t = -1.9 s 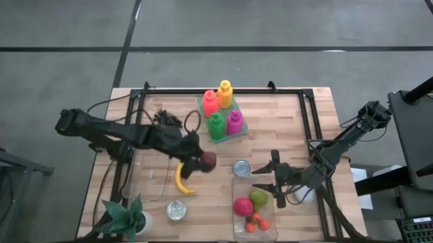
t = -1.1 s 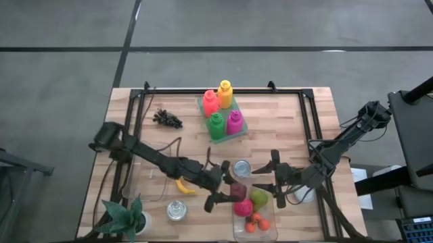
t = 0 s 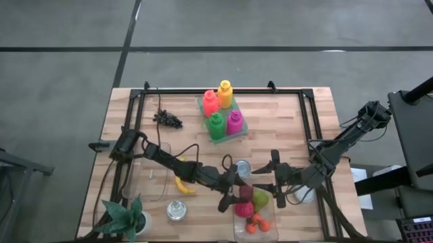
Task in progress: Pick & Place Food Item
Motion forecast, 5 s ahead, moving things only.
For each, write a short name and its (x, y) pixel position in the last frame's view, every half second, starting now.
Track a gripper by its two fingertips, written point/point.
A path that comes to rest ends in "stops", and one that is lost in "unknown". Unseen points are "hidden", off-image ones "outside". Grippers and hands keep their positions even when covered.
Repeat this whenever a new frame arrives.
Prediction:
red pomegranate: (244, 209) (245, 217) stops
robot's left gripper: (250, 189)/(247, 204) (250, 186)/(247, 205) (246, 183)/(243, 202) (211, 161)/(215, 178) (176, 144)/(183, 159) (170, 123)/(181, 133) (165, 122)/(179, 119) (171, 125)/(184, 117) (165, 125)/(178, 116) (168, 125)/(177, 120) (173, 124)/(177, 121)

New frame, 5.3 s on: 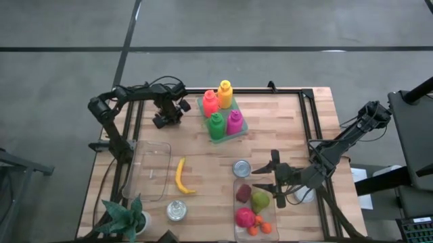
dark grape bunch: (169, 117) (171, 113) (172, 113) (173, 120) (178, 129) (200, 145) (219, 164) (230, 182) (239, 196) (250, 198) (254, 196)
robot's left gripper: (175, 124)/(178, 122) (178, 121)/(181, 120) (176, 108)/(179, 107) (172, 106)/(174, 106) (185, 131)/(186, 134) (206, 152)/(206, 157) (224, 173)/(225, 178) (232, 193)/(230, 198) (238, 205)/(235, 210) (256, 205)/(254, 210) (255, 203)/(253, 208)

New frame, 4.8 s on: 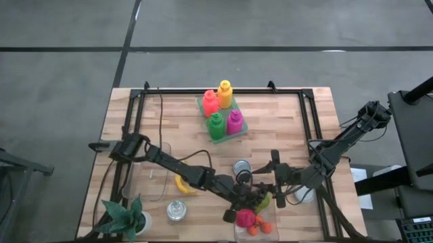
dark grape bunch: (255, 198) (252, 194) (251, 194) (248, 194) (246, 194) (244, 194) (242, 196) (242, 201) stops
robot's left gripper: (257, 205)/(256, 210) (253, 203)/(252, 209) (255, 199)/(250, 215) (251, 198)/(245, 216) (251, 196)/(245, 214) (246, 195)/(240, 214) (245, 195)/(239, 213) (247, 194)/(240, 212) (252, 195)/(245, 214) (227, 187)/(226, 205) (219, 209)/(217, 221)

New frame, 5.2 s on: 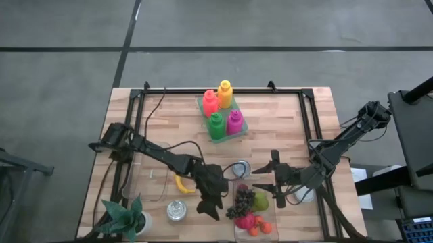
robot's left gripper: (222, 209)/(218, 221) (226, 207)/(224, 217) (229, 210)/(226, 219) (232, 210)/(228, 220) (233, 213)/(230, 223) (234, 220)/(231, 229) (242, 220)/(237, 230) (253, 216)/(244, 228) (236, 208)/(232, 221) (229, 212)/(227, 221) (234, 218)/(233, 225)

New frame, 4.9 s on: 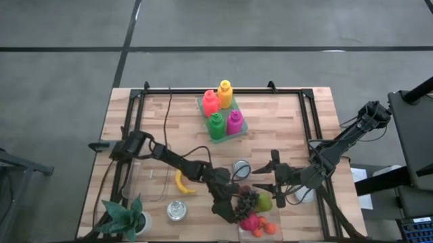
robot's left gripper: (233, 217)/(231, 225) (236, 218)/(234, 226) (235, 220)/(234, 224) (235, 221)/(234, 223) (235, 221)/(234, 224) (238, 219)/(237, 222) (249, 213)/(246, 218) (251, 209)/(249, 214) (249, 215)/(247, 221) (249, 219)/(247, 224) (246, 216)/(244, 222)

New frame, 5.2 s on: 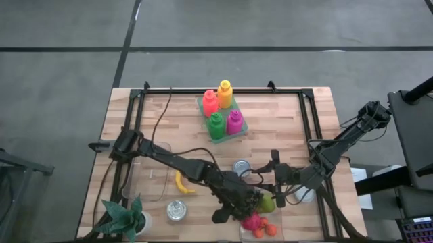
robot's left gripper: (244, 214)/(241, 220) (236, 210)/(234, 217) (232, 207)/(234, 216) (233, 207)/(236, 216) (234, 215)/(236, 224) (237, 218)/(239, 227) (238, 221)/(239, 225) (238, 222)/(238, 224) (243, 221)/(242, 223) (255, 217)/(254, 220) (258, 214)/(258, 218)

